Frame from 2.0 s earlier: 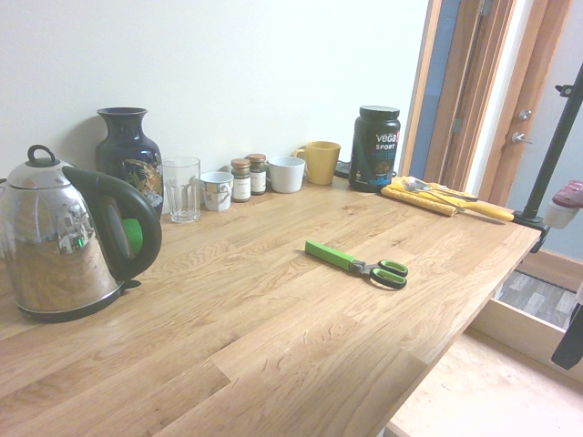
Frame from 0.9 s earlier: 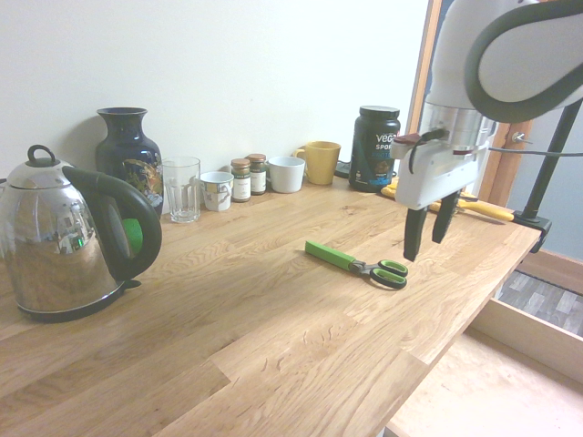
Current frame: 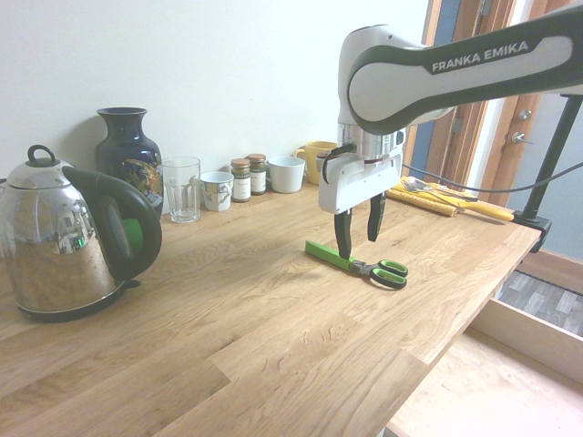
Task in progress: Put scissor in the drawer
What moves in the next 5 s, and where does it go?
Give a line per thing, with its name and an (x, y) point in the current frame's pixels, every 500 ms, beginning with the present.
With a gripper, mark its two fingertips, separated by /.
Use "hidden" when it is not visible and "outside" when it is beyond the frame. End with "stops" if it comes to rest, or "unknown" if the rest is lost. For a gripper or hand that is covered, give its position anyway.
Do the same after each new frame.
green and black scissors: (358, 266) (358, 266) (358, 266) (361, 265) (363, 263) (361, 243) (370, 259) stops
white robot gripper with black fingers: (345, 259)/(372, 240) (334, 274)/(361, 254) (337, 269)/(360, 253) (343, 265)/(356, 255) (346, 262)/(353, 256) (342, 244)/(349, 239) (341, 219)/(344, 218) (346, 211)/(350, 209) (357, 211)/(362, 208) (368, 233)/(382, 225) (377, 254)/(399, 240)

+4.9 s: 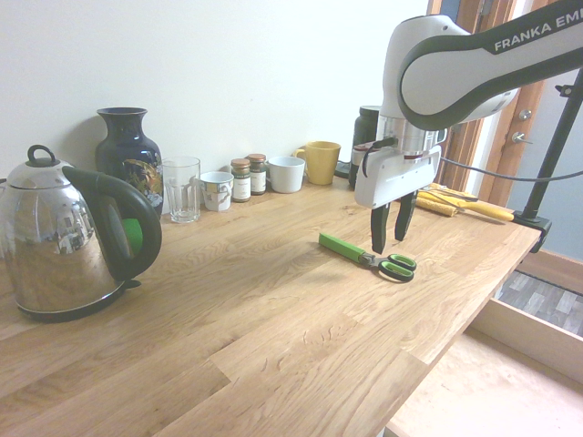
green and black scissors: (370, 259) (370, 259) (370, 259) (370, 259) (370, 259) (370, 259) (370, 259) (369, 260) (368, 259) (368, 247) (367, 234)
white robot gripper with black fingers: (378, 252)/(399, 239) (374, 259)/(401, 242) (367, 264)/(393, 247) (362, 267)/(388, 249) (355, 272)/(382, 255) (353, 271)/(377, 256) (353, 267)/(373, 256) (356, 267)/(369, 259) (359, 265)/(366, 260) (358, 253)/(365, 248) (357, 241)/(363, 237)

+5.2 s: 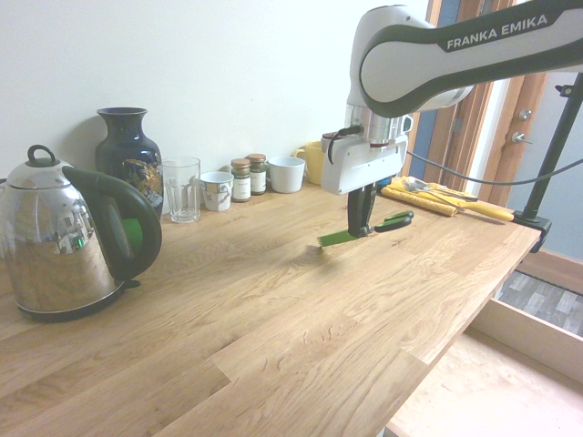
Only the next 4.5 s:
green and black scissors: (367, 229) (375, 210) (416, 213) (465, 223) (545, 303) (580, 365) (580, 406) (561, 431) (542, 435) (531, 435)
white robot gripper with black fingers: (356, 237)/(363, 232) (364, 217)/(370, 213) (402, 220)/(409, 215) (447, 228)/(455, 223) (537, 308)/(544, 302) (580, 367)/(581, 361) (574, 409)/(579, 402) (560, 433)/(568, 431) (547, 435)/(557, 435) (535, 435)/(549, 435)

